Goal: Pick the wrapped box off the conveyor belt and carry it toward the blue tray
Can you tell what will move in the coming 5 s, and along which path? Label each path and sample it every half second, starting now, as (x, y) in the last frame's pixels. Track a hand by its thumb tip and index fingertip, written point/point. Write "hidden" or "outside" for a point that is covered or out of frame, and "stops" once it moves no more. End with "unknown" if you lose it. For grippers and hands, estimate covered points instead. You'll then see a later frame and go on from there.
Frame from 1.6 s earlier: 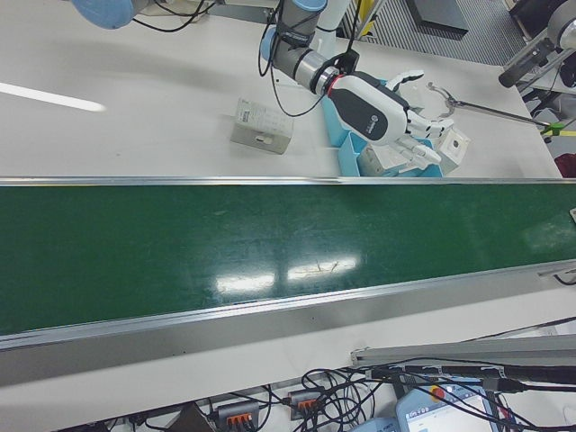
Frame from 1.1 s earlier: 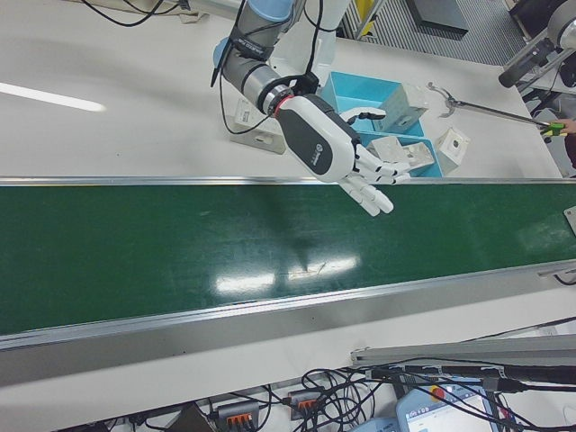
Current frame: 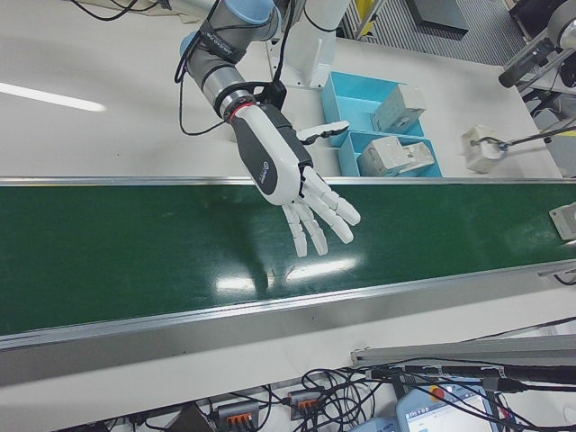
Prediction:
plastic-wrapped box: (565, 221) (562, 221) (558, 220) (555, 219) (552, 218) (548, 216) (544, 216) (540, 216) (535, 217) (529, 217) (522, 217)
small white box: (483, 149) (508, 153) (533, 157) (544, 160) (545, 162) hidden hidden hidden hidden hidden hidden
small white box: (383, 159) (383, 159) (383, 159) (383, 159) (383, 159) (383, 159) (384, 162) (385, 165) (387, 166) (438, 123) (485, 103)
green-handled reacher tool: (536, 137) (517, 123) (498, 108) (515, 104) (542, 108) (504, 125) (480, 143) (470, 154) (477, 153) (510, 119) (529, 101)
white robot hand: (348, 124)/(358, 220) (342, 119)/(353, 219) (335, 114)/(347, 218) (334, 112)/(343, 216) (334, 112)/(339, 215) (326, 113)/(335, 216) (317, 114)/(322, 228) (311, 126)/(308, 251) (310, 159)/(297, 288) (319, 154)/(314, 277) (325, 150)/(326, 267)
human hand on the right: outside outside (553, 113)/(545, 126) outside outside (554, 120)/(543, 132) (545, 132)/(534, 144) (538, 140)/(529, 153) (538, 138)/(532, 150) (556, 121)/(552, 130) (569, 110)/(566, 117)

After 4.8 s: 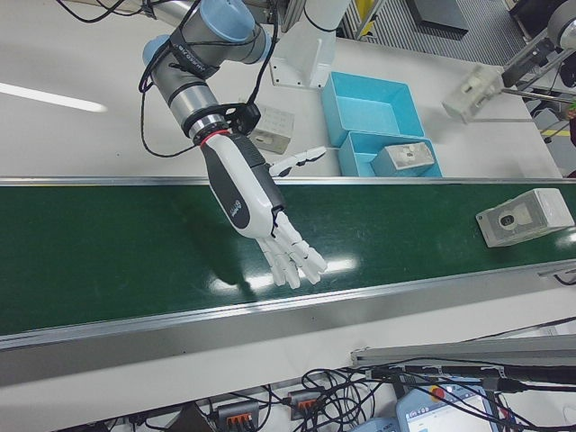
plastic-wrapped box: (525, 217) (516, 218) (508, 218) (499, 219) (489, 219) (478, 220) (468, 220) (458, 221) (449, 221) (438, 221) (426, 222)
small white box: (472, 93) (507, 122) (542, 152) hidden hidden hidden hidden hidden hidden hidden hidden
small white box: (404, 161) (404, 161) (404, 161) (402, 161) (436, 133) (489, 126) (535, 149) (560, 160) (568, 160) (560, 157) (560, 157)
green-handled reacher tool: (533, 95) (521, 111) (509, 127) (499, 136) (514, 120) (515, 107) (494, 107) (484, 107) stops
white robot hand: (325, 150)/(325, 268) (326, 149)/(327, 264) (327, 147)/(329, 261) (323, 147)/(323, 262) (317, 150)/(315, 267) (315, 154)/(311, 269) (312, 157)/(309, 270) (311, 160)/(307, 271) (310, 164)/(305, 273) (313, 162)/(309, 274) (313, 163)/(310, 274)
human hand on the right: (569, 110)/(566, 117) outside outside outside outside outside (548, 126)/(544, 135) outside outside outside outside

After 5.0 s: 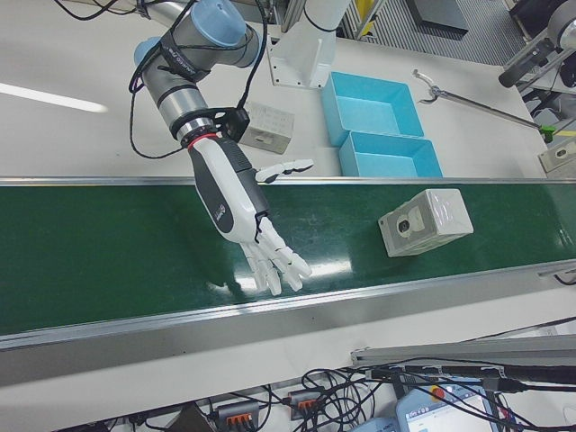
plastic-wrapped box: (426, 222) (413, 223) (401, 224) (389, 224) (377, 224) (364, 225) (355, 221) (351, 211) (368, 178) (402, 127) (422, 95)
white robot hand: (313, 163)/(311, 274) (318, 167)/(316, 276) (322, 171)/(321, 278) (327, 175)/(327, 280) (336, 178)/(336, 280) (345, 181)/(346, 279) (352, 180)/(352, 270) (354, 173)/(351, 246) (373, 142)/(371, 209) (404, 91)/(408, 160) (423, 63)/(428, 126)

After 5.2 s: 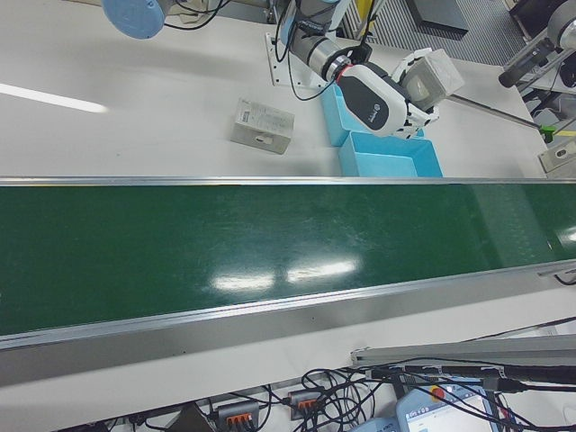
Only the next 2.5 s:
plastic-wrapped box: (430, 81) (432, 89) (434, 97) (418, 116) (402, 136) (386, 155)
white robot hand: (431, 50)/(437, 111) (432, 60)/(444, 113) (433, 70)/(450, 116) (421, 71)/(447, 119) (409, 71)/(443, 121) (396, 72)/(440, 124)

